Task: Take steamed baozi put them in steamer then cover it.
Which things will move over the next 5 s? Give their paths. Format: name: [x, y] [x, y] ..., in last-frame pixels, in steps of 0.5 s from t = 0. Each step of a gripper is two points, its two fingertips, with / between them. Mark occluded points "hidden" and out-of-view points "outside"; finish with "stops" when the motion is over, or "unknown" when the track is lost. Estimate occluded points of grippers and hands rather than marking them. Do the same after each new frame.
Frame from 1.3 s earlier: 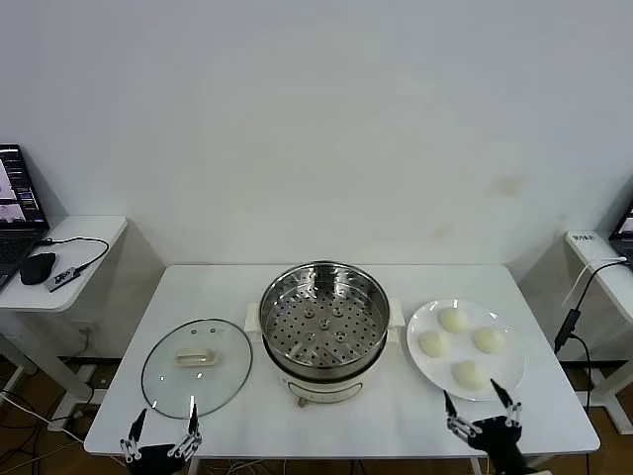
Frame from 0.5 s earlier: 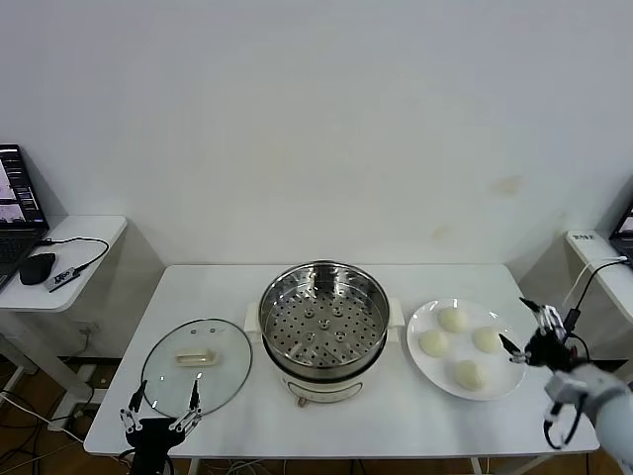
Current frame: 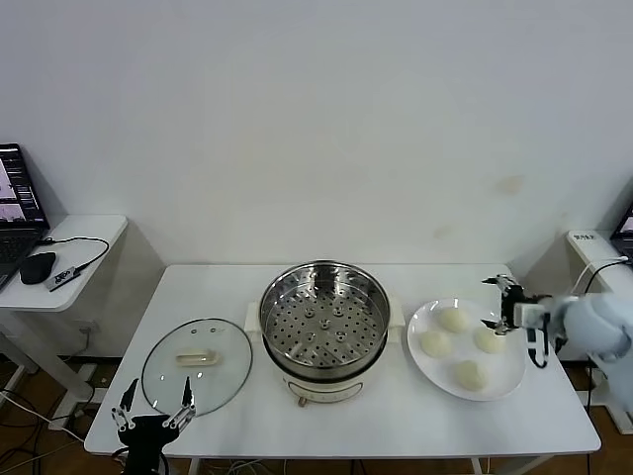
white baozi: [453, 319] [453, 319] [453, 319] [453, 319] [453, 319] [459, 302] [447, 272] [393, 256] [340, 272] [322, 285] [318, 290]
robot's left gripper: [139, 378]/[190, 376] [131, 374]/[183, 370] [126, 371]/[178, 367] [124, 371]/[176, 367] [124, 372]/[176, 368] [127, 369]/[179, 365] [134, 363]/[184, 361] [128, 362]/[180, 359] [121, 362]/[173, 358] stops
robot's right gripper: [480, 285]/[480, 322] [473, 297]/[478, 331] [458, 302]/[464, 334] [454, 305]/[460, 332] [456, 310]/[461, 331] [463, 297]/[467, 317] [450, 251]/[456, 274] [379, 248]/[390, 271] [327, 265]/[345, 283] [311, 283]/[332, 294] [308, 282]/[336, 295]

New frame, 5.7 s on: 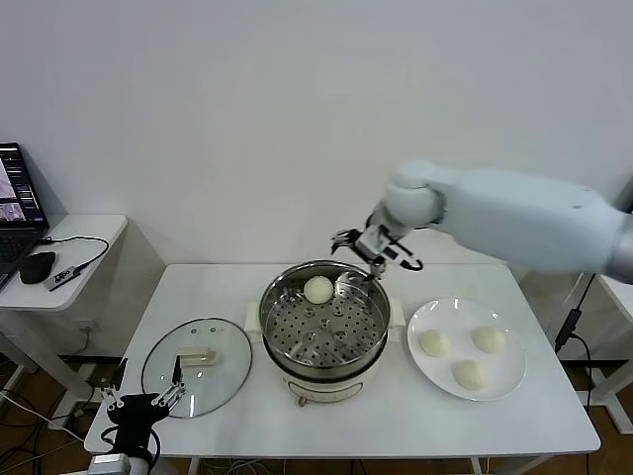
white baozi: [434, 343] [434, 343] [434, 343] [433, 343] [433, 342] [431, 334] [423, 297] [405, 271] [346, 292] [297, 308] [293, 311]
robot's left gripper: [127, 358]/[178, 355] [130, 352]/[182, 350] [121, 348]/[173, 346] [114, 351]/[166, 348] [112, 352]/[165, 349] [112, 354]/[164, 350] [114, 349]/[167, 346] [115, 343]/[168, 340] [105, 342]/[159, 339] [98, 342]/[154, 338] [99, 342]/[154, 338]
robot's right gripper: [346, 254]/[373, 284] [433, 273]/[448, 311] [454, 306]/[465, 342] [444, 325]/[453, 359] [431, 330]/[438, 360] [435, 330]/[440, 351] [448, 290]/[452, 313] [392, 257]/[396, 283] [322, 283]/[326, 309] [296, 303]/[298, 328] [292, 302]/[294, 331]

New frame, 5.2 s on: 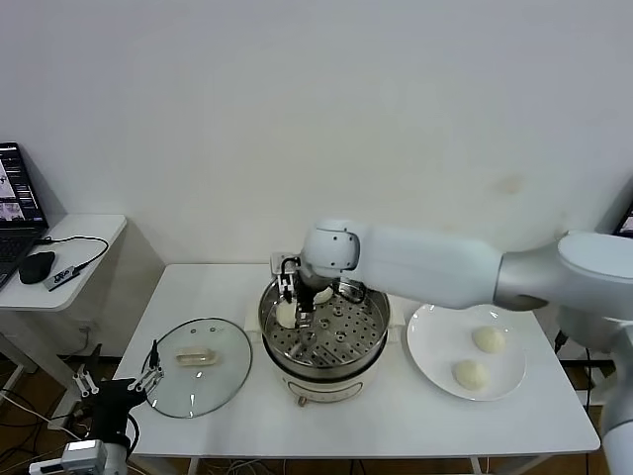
white baozi: [470, 374] [470, 374] [470, 374] [470, 374] [470, 374] [470, 374] [473, 370] [472, 341] [444, 297] [388, 313] [332, 328]
robot's left gripper: [100, 342]/[155, 338] [107, 339]/[161, 336] [114, 343]/[167, 340] [109, 348]/[163, 345] [108, 353]/[161, 349] [108, 353]/[162, 349] [107, 352]/[161, 349] [110, 348]/[163, 345] [109, 345]/[163, 342] [101, 346]/[156, 342] [95, 347]/[151, 342]
robot's right gripper: [295, 293]/[299, 328] [362, 284]/[374, 321] [451, 314]/[467, 352] [472, 345]/[487, 383] [475, 359]/[489, 396] [473, 362]/[483, 393] [475, 364]/[482, 389] [476, 329]/[483, 354] [442, 269]/[448, 295] [365, 274]/[376, 299] [319, 317]/[338, 337]

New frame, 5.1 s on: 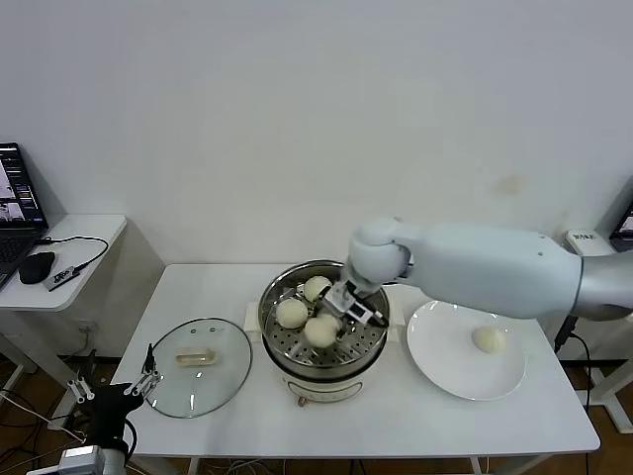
white baozi: [320, 332] [311, 343] stops
white baozi: [489, 339] [489, 339] [489, 339] [489, 339] [489, 339] [489, 339] [489, 339] [489, 339] [488, 339] [488, 315] [451, 278]
robot's left gripper: [95, 347]/[151, 342] [94, 347]/[150, 341] [94, 346]/[150, 340] [93, 342]/[149, 337] [105, 336]/[160, 333] [105, 336]/[160, 333] [100, 343]/[155, 339] [99, 345]/[153, 341] [99, 347]/[153, 343] [98, 345]/[153, 341] [106, 340]/[160, 337]
robot's right gripper: [315, 321]/[335, 339] [302, 335]/[326, 349] [296, 328]/[330, 347] [326, 294]/[357, 322] [415, 282]/[432, 319] [478, 306]/[489, 343] [501, 322]/[510, 357] [494, 324]/[501, 357] [489, 327]/[493, 353] [493, 315]/[497, 338] [456, 259]/[460, 285]

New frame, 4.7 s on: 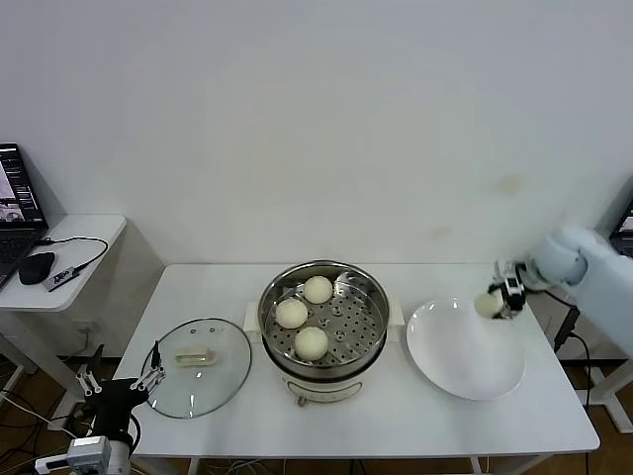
white baozi: [489, 304] [426, 261] [360, 290] [356, 300] [351, 309] [347, 319] stops
robot's left gripper: [102, 343]/[156, 340] [107, 341]/[161, 338] [106, 342]/[159, 339] [108, 345]/[161, 341] [108, 345]/[160, 341] [107, 344]/[160, 340] [107, 345]/[159, 340] [108, 343]/[161, 340] [111, 336]/[154, 350] [160, 341]/[178, 364] [182, 344]/[192, 368]
robot's right gripper: [489, 294]/[492, 318] [424, 250]/[427, 278] [363, 279]/[365, 307] [350, 300]/[351, 328] [351, 302]/[353, 332] [354, 279]/[353, 317] [368, 234]/[349, 271] [428, 229]/[387, 248] [535, 341]/[491, 341] [556, 366]/[508, 362] [562, 374]/[514, 368]

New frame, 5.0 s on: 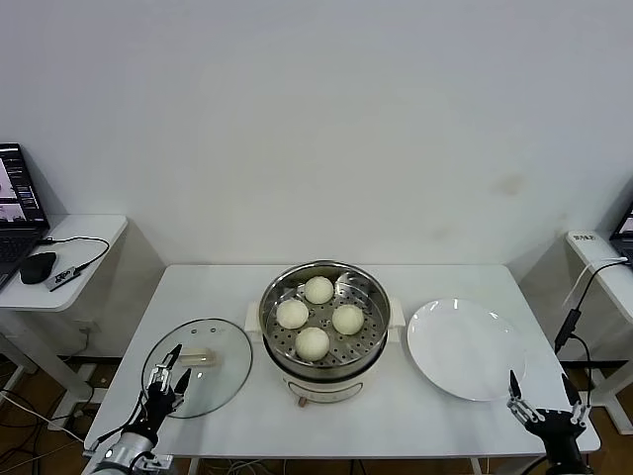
round glass lid: [197, 368] [197, 368] [194, 366] [191, 364] [183, 358] [153, 338] [185, 312] [251, 302] [306, 308] [320, 313] [324, 316]
robot's left gripper: [182, 344]/[192, 368] [190, 330]/[199, 354] [194, 319]/[202, 342] [194, 324]/[199, 336] [188, 324]/[189, 326] [153, 299]/[154, 301] [167, 267]/[169, 270] [239, 257]/[240, 260] [299, 259]/[300, 262] [322, 266]/[322, 269] [326, 269]/[326, 272]
robot's right gripper: [562, 374]/[514, 368] [570, 379]/[520, 373] [567, 382]/[518, 375] [564, 380]/[515, 374] [558, 375]/[510, 371] [546, 373]/[499, 370] [530, 372]/[484, 372] [508, 373]/[464, 376] [492, 377]/[450, 382] [486, 380]/[445, 386] [485, 381]/[444, 388]

